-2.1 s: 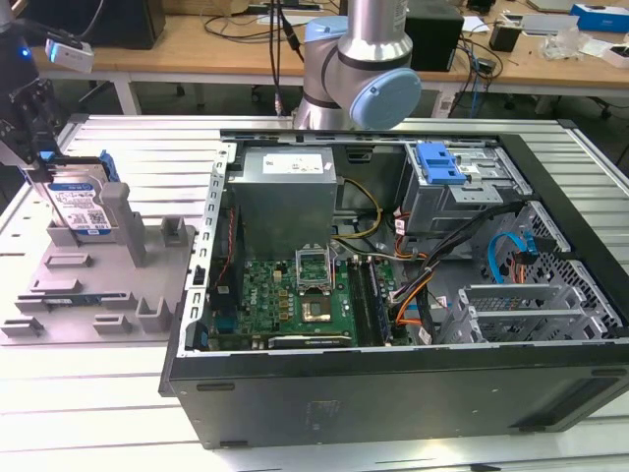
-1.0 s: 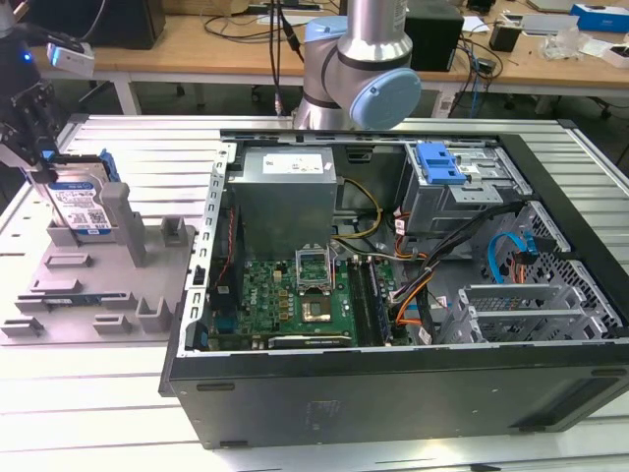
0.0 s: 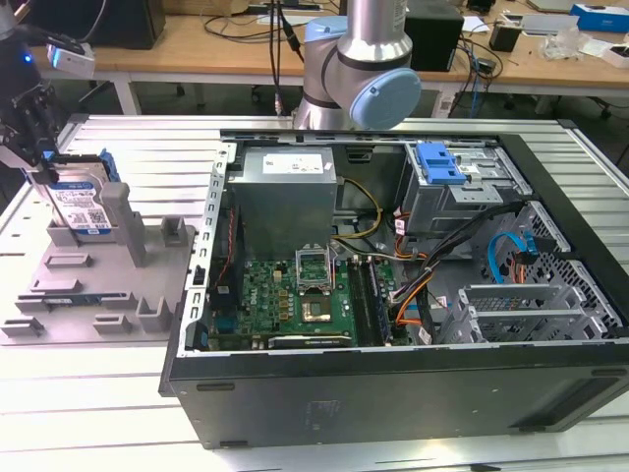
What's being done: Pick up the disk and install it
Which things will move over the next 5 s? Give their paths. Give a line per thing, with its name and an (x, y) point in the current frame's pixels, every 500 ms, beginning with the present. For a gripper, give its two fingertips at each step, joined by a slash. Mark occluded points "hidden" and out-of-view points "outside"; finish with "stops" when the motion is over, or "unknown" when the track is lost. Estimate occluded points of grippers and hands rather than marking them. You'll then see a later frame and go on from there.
hard disk in blue caddy: (81, 201) (81, 201) (80, 200) (80, 199) (78, 194) (74, 188) (70, 179) (66, 170) (60, 158) (53, 145) (47, 132)
gripper: (54, 176)/(46, 189) (54, 176)/(46, 189) (54, 176)/(46, 189) (53, 175)/(45, 187) (51, 171)/(43, 183) (47, 164)/(39, 176) (41, 154)/(33, 166) (36, 144)/(27, 156) (28, 131)/(19, 143) (21, 117)/(11, 129) (12, 101)/(1, 112)

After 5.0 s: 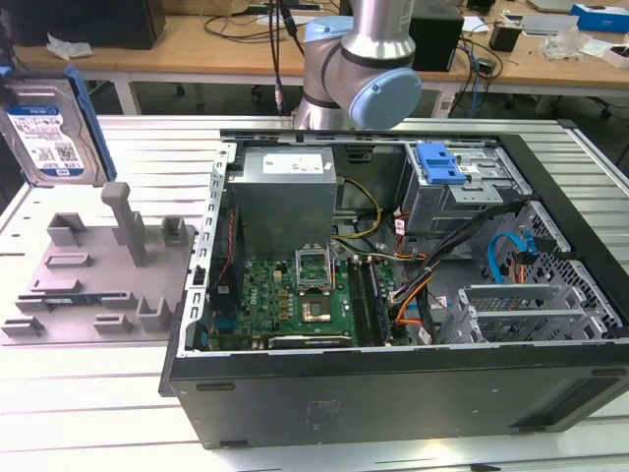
hard disk in blue caddy: (47, 132) (40, 117) (33, 102) (27, 90) (24, 83) (24, 82) (24, 83) (28, 85) (34, 88) (46, 91) (64, 92)
gripper: (12, 101)/(1, 112) (2, 83)/outside outside outside outside outside outside outside outside (6, 50)/outside (22, 51)/(9, 62)

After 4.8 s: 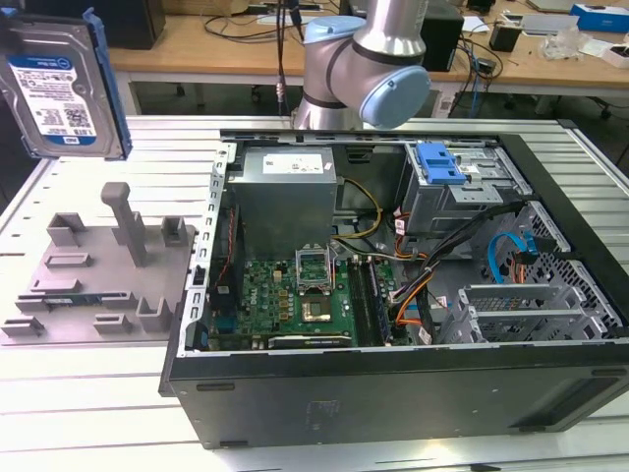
hard disk in blue caddy: (58, 92) (77, 94) (98, 97) (119, 103) (142, 108) (167, 112) (192, 116) (217, 120) (238, 125) (258, 132) (272, 137)
gripper: (14, 50)/(1, 61) (35, 52)/(23, 63) (62, 56)/(52, 67) (80, 61)/(70, 73) (103, 64)/(94, 76) (126, 66)/(117, 78) (148, 69)/(141, 80) (181, 74)/(176, 86) (202, 78)/(198, 90) (219, 82)/(215, 95) (237, 90)/(234, 103)

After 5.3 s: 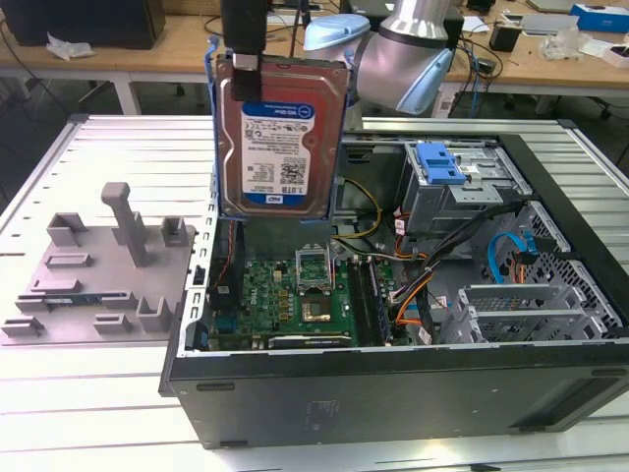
hard disk in blue caddy: (280, 140) (298, 147) (318, 153) (337, 159) (355, 164) (376, 169) (394, 173) (408, 175) stops
gripper: (245, 93)/(243, 105) (258, 98)/(257, 111) (278, 103)/(278, 117) (297, 108)/(298, 121) (318, 112)/(321, 126) (335, 116)/(340, 130) (355, 119)/(361, 134) (373, 122)/(381, 137) stops

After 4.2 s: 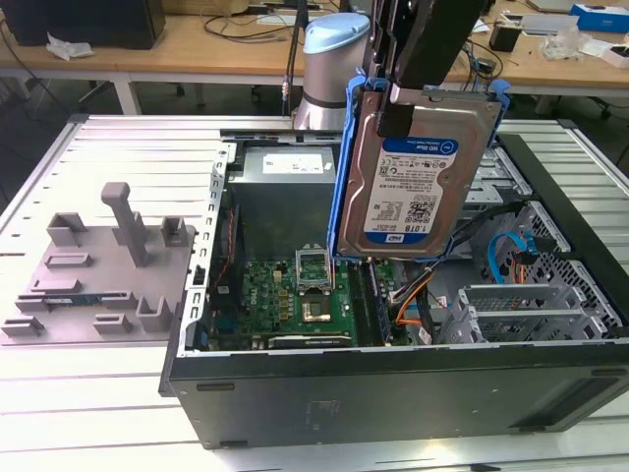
hard disk in blue caddy: (413, 177) (411, 176) (410, 176) (408, 175) (407, 175) (407, 177) (411, 182) (419, 188) (426, 194) (434, 199) (441, 202)
gripper: (375, 123)/(383, 137) (375, 123)/(383, 138) (375, 123)/(383, 138) (374, 123)/(381, 138) (369, 122)/(376, 137) (370, 125)/(377, 142) (373, 129)/(380, 148) (381, 135)/(388, 156) (385, 144)/(393, 167) (392, 148)/(400, 172) (397, 150)/(406, 174)

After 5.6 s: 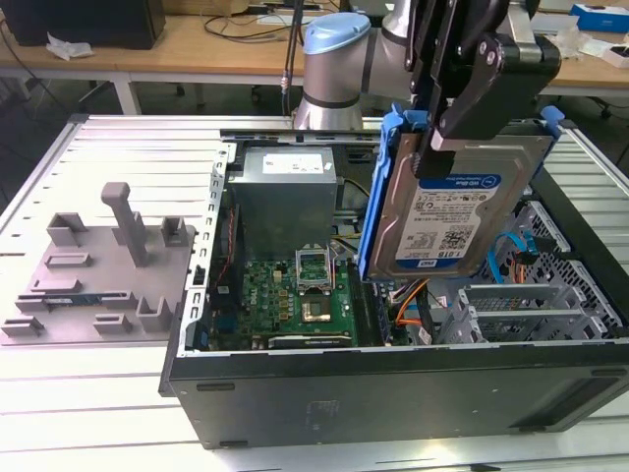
hard disk in blue caddy: (450, 205) (474, 211) (497, 217) (519, 220) (541, 221) (563, 223) (583, 224) (590, 224) stops
gripper: (411, 153)/(421, 176) (434, 157)/(445, 181) (462, 163)/(476, 188) (482, 165)/(497, 191) (505, 166)/(522, 192) (533, 167)/(552, 192) (561, 168)/(582, 193) (568, 168)/(590, 193) (569, 168)/(590, 193) (570, 167)/(591, 192) (566, 161)/(587, 185)

